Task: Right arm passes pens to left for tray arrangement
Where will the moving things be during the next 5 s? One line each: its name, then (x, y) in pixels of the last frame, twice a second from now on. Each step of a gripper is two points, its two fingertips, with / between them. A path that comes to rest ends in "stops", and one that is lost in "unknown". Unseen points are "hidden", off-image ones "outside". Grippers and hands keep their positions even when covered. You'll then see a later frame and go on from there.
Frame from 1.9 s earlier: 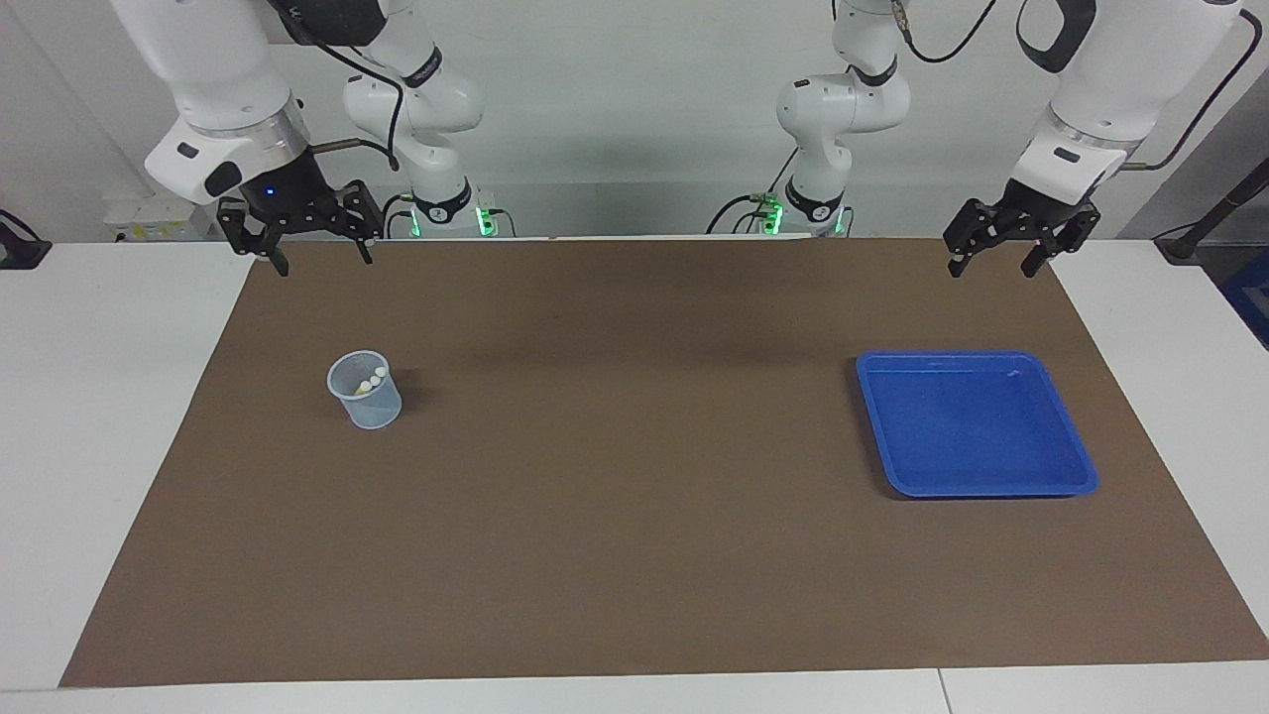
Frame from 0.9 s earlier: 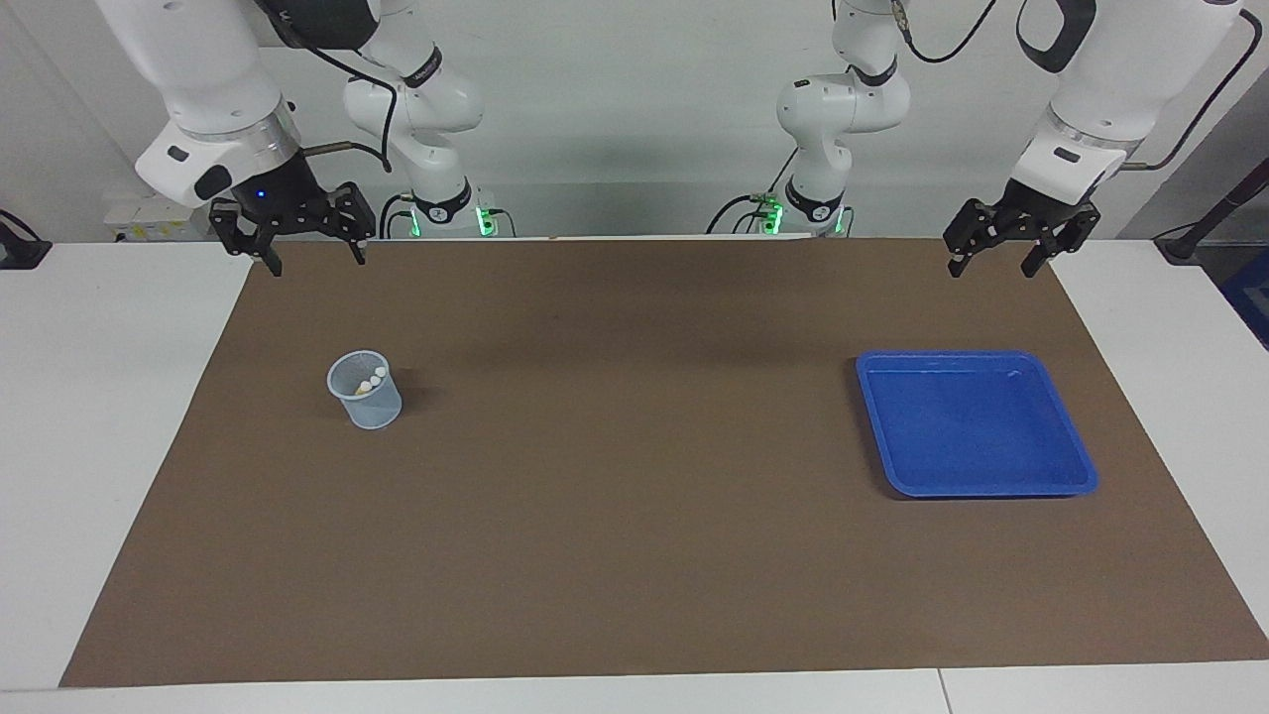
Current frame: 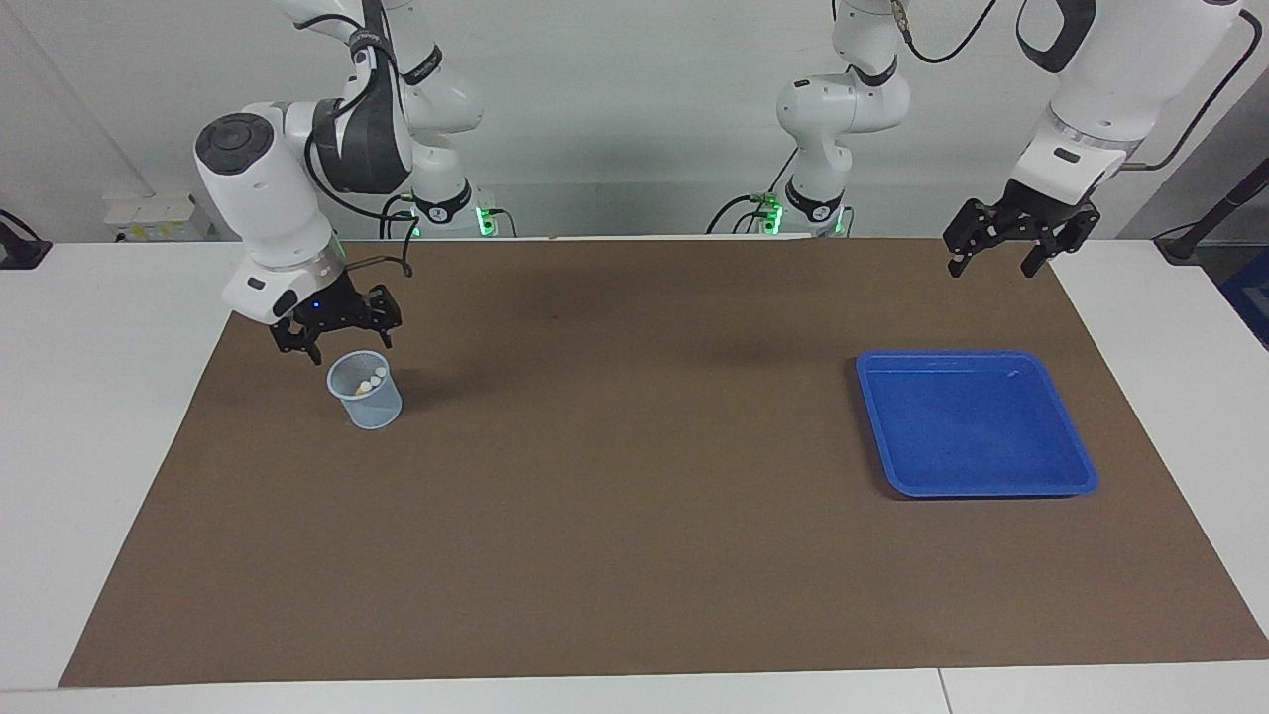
purple pen: (373, 397) (373, 397) (373, 397) (373, 397) (372, 396) (369, 384) (365, 347) (405, 309) (541, 297) (638, 294) (700, 289)
robot's left gripper: (958, 271)/(1026, 270) (958, 271)/(1026, 270) (959, 271)/(1027, 270) (964, 271)/(1032, 269) (960, 271)/(1028, 270) (951, 269)/(1019, 269) (912, 278)/(973, 276) (857, 285)/(893, 276) (811, 303)/(816, 280) (822, 323)/(789, 291) (781, 320)/(742, 286)
robot's right gripper: (322, 354)/(388, 339) (333, 365)/(390, 357) (359, 380)/(407, 378) (365, 382)/(402, 380) (366, 378)/(384, 377) (360, 373)/(373, 372) (347, 341)/(361, 338) (396, 295)/(410, 290) (517, 285)/(529, 282) (628, 286)/(638, 285) (671, 272)/(680, 271)

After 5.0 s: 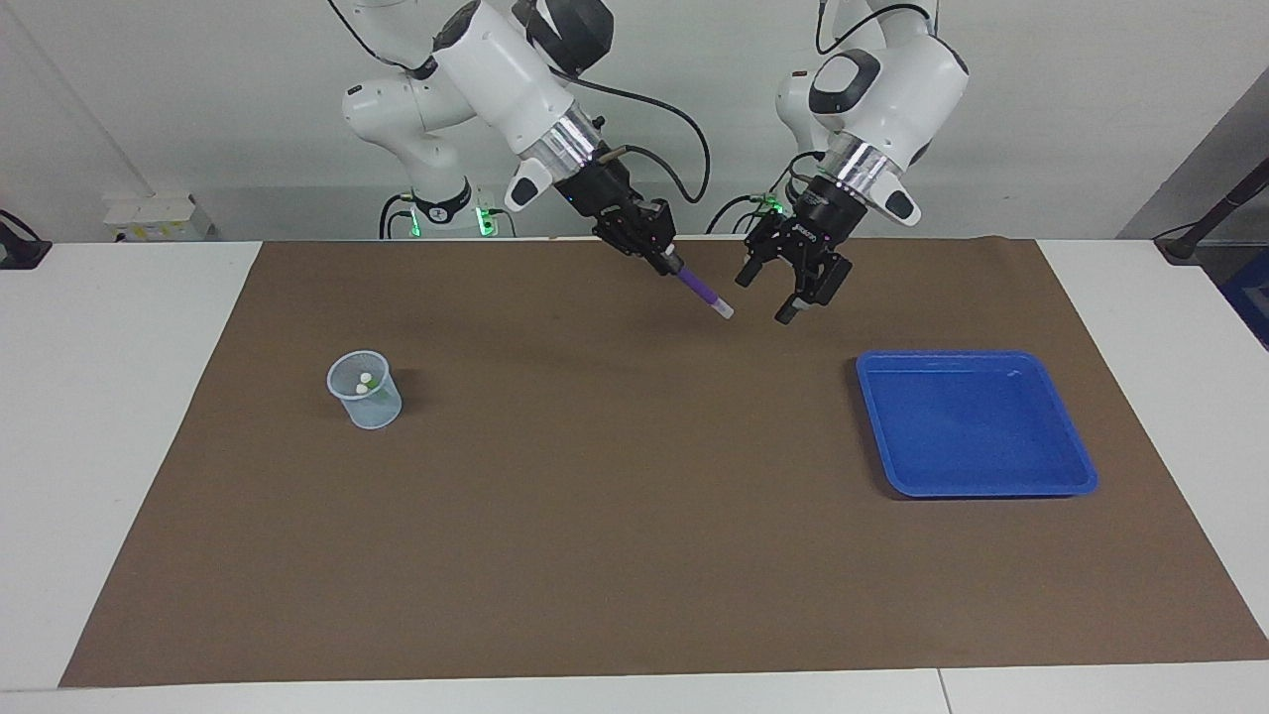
purple pen: (700, 290) (702, 288) (708, 286) (708, 283) (708, 280) (708, 277) (722, 269) (769, 264) (841, 272) (875, 288) (904, 350)
robot's left gripper: (781, 320)/(743, 286) (745, 313)/(715, 281) (712, 301)/(688, 271) (706, 299)/(691, 280) (701, 292)/(696, 285) (701, 290)/(696, 283) (699, 283)/(696, 277) (764, 274)/(767, 270) (841, 281)/(850, 280) (884, 299)/(894, 299) (895, 349)/(905, 349)
robot's right gripper: (670, 273)/(679, 272) (672, 270)/(681, 269) (677, 266)/(687, 265) (677, 266)/(687, 265) (677, 267)/(686, 266) (675, 267)/(686, 266) (601, 279)/(650, 272) (438, 311)/(501, 295) (364, 344)/(409, 325) (370, 367)/(400, 351) (364, 391)/(394, 375)

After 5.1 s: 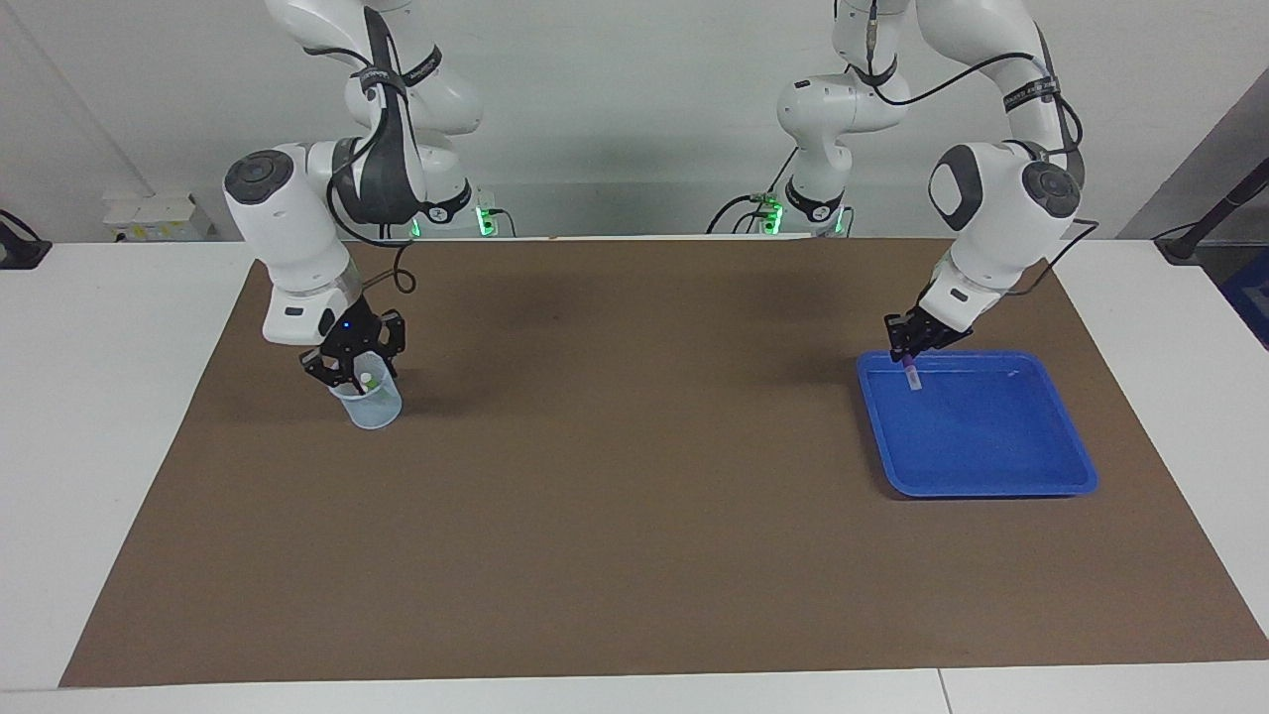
purple pen: (910, 363) (914, 395) (920, 421) stops
yellow pen: (371, 399) (371, 399) (371, 399) (371, 399) (371, 398) (371, 397) (371, 396) (369, 388) (377, 355) (456, 316) (559, 300)
robot's left gripper: (896, 358)/(906, 358) (902, 393)/(912, 393) (909, 421)/(919, 421) (911, 425)/(924, 425) (894, 421)/(934, 420) (901, 413)/(951, 412) (902, 404)/(953, 402) (881, 388)/(925, 375) (877, 364)/(908, 342) (867, 338)/(872, 304) (828, 340)/(812, 297)
robot's right gripper: (363, 392)/(393, 376) (355, 392)/(385, 377) (354, 390)/(382, 375) (360, 387)/(384, 375) (364, 386)/(382, 377) (369, 385)/(387, 376) (372, 384)/(384, 378) (368, 385)/(380, 380) (356, 351)/(369, 345) (427, 319)/(440, 312) (530, 297)/(542, 293)

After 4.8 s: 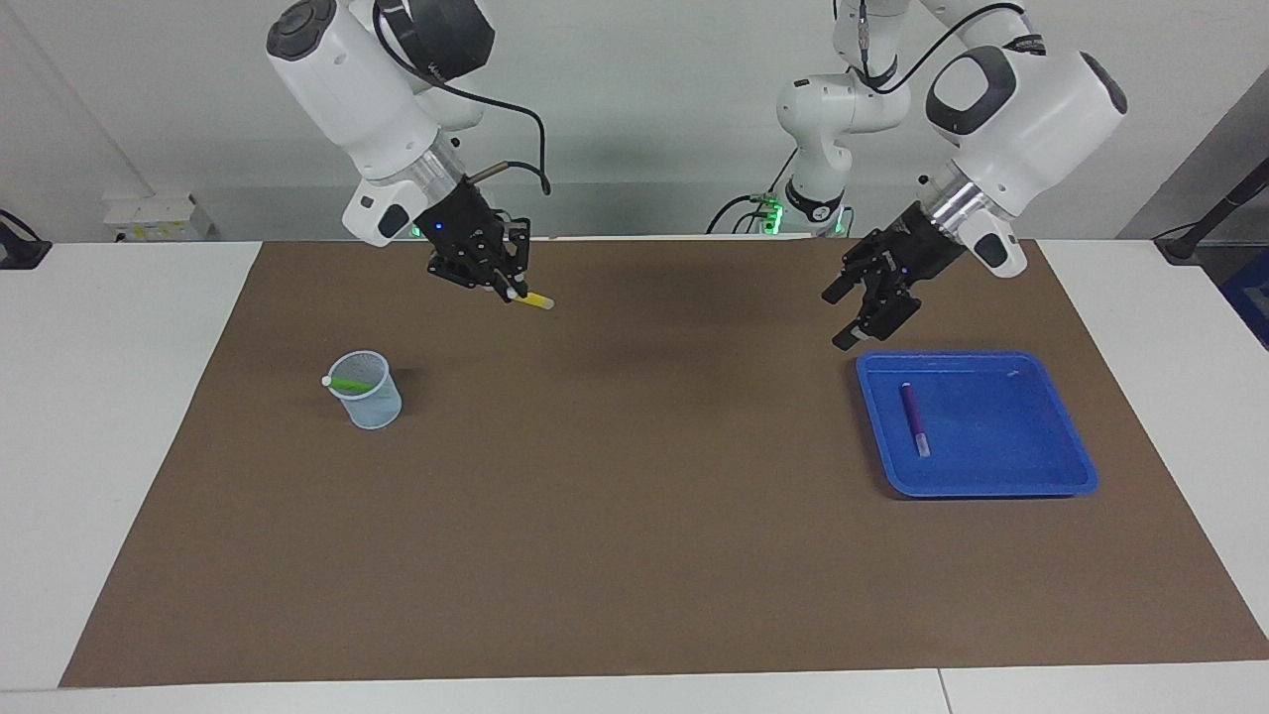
yellow pen: (529, 299) (613, 301) (682, 303) (686, 301) (690, 299) (692, 299) (692, 298) (693, 296) (715, 287) (811, 283) (884, 286)
robot's left gripper: (844, 344)/(833, 303) (814, 337)/(790, 292) (771, 331)/(743, 283) (725, 319)/(699, 274) (691, 316)/(667, 278) (682, 311)/(669, 293) (678, 307)/(673, 300) (675, 304)/(671, 297) (692, 294)/(692, 288) (793, 286)/(798, 283) (879, 285)/(888, 285)
robot's right gripper: (499, 301)/(511, 296) (581, 301)/(591, 299) (644, 298)/(651, 297) (647, 299)/(654, 299) (656, 292)/(664, 292) (656, 293)/(663, 292) (655, 292)/(663, 292) (648, 292)/(666, 291) (552, 305)/(604, 292) (416, 321)/(474, 294) (326, 361)/(381, 328)

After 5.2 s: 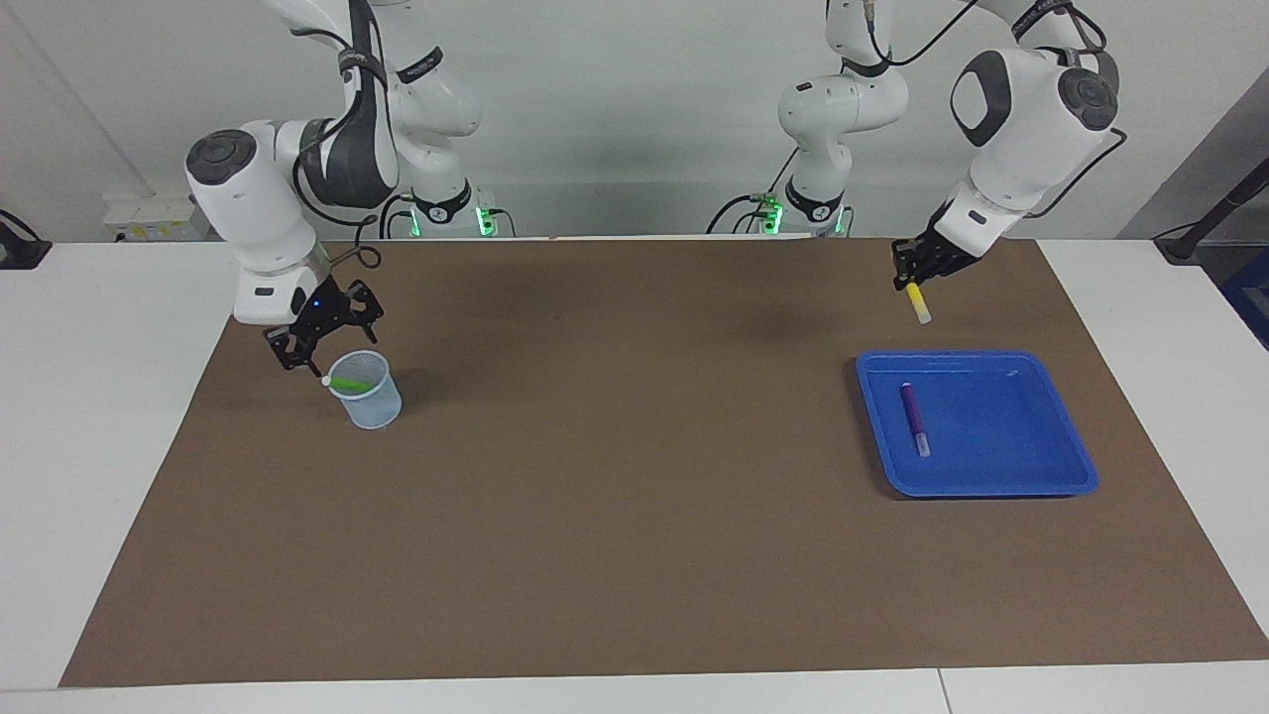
yellow pen: (914, 290) (956, 337) (956, 360) (954, 398) (952, 409) stops
green pen: (355, 387) (355, 387) (354, 386) (354, 386) (355, 387) (356, 382) (360, 373) (364, 328) (397, 301) (532, 287) (655, 300)
robot's left gripper: (916, 291)/(926, 291) (944, 330)/(953, 330) (950, 363)/(959, 363) (942, 393)/(951, 392) (941, 405)/(950, 405) (930, 410)/(961, 409) (934, 407)/(981, 401) (934, 396)/(981, 387) (909, 381)/(943, 360) (863, 371)/(871, 334) (828, 358)/(812, 313)
robot's right gripper: (318, 380)/(368, 350) (322, 396)/(358, 375) (332, 390)/(345, 383) (316, 393)/(350, 374) (316, 389)/(342, 375) (324, 386)/(340, 378) (326, 373)/(337, 366) (345, 324)/(356, 316) (392, 286)/(404, 279) (525, 270)/(536, 265) (620, 282)/(630, 280)

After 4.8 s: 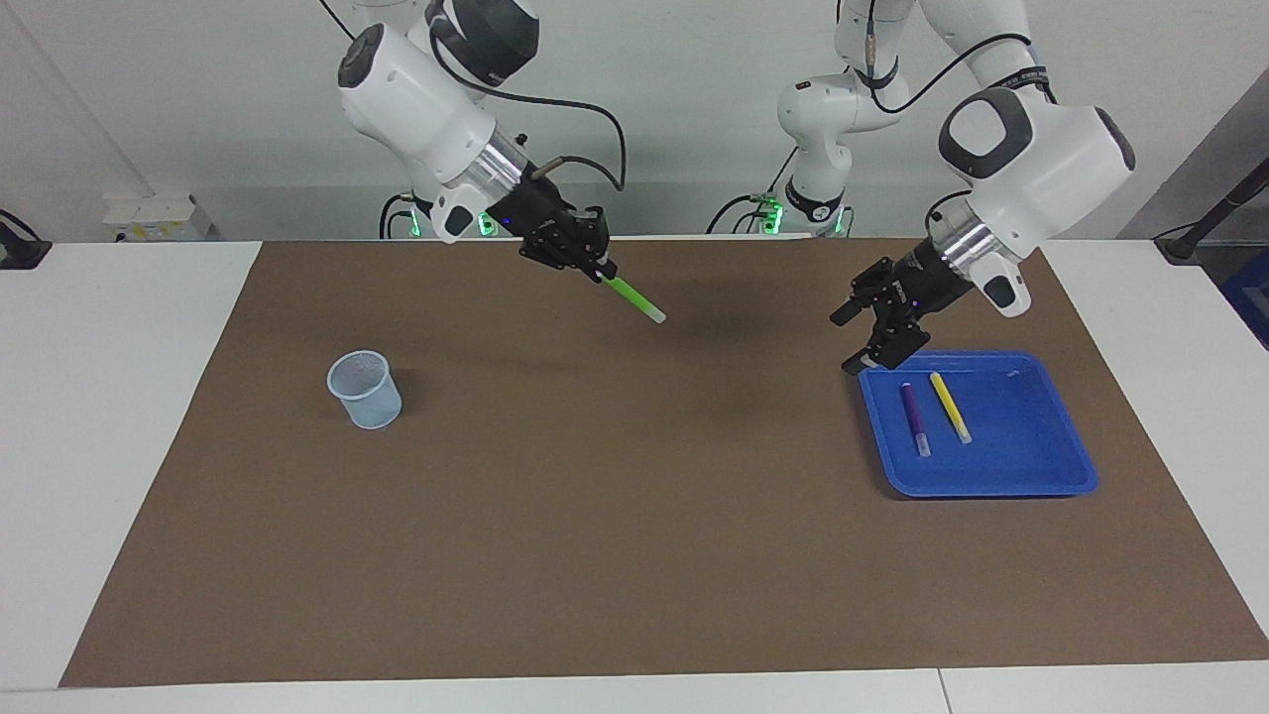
green pen: (632, 296) (694, 307) (712, 305) (715, 304) (708, 309) (707, 309) (705, 307) (705, 305) (717, 302) (775, 295) (884, 284)
robot's left gripper: (853, 370)/(841, 326) (790, 337)/(771, 292) (756, 338)/(731, 294) (726, 340)/(702, 301) (717, 336)/(704, 312) (709, 324)/(705, 314) (708, 321)/(705, 311) (707, 318)/(704, 310) (720, 316)/(718, 308) (777, 304)/(778, 298) (879, 293)/(886, 289)
robot's right gripper: (590, 275)/(601, 272) (653, 282)/(662, 280) (683, 280)/(690, 278) (686, 279)/(694, 277) (685, 279)/(693, 277) (682, 281)/(690, 279) (681, 282)/(689, 280) (675, 281)/(693, 276) (630, 293)/(674, 278) (540, 319)/(595, 300) (420, 330)/(478, 306)

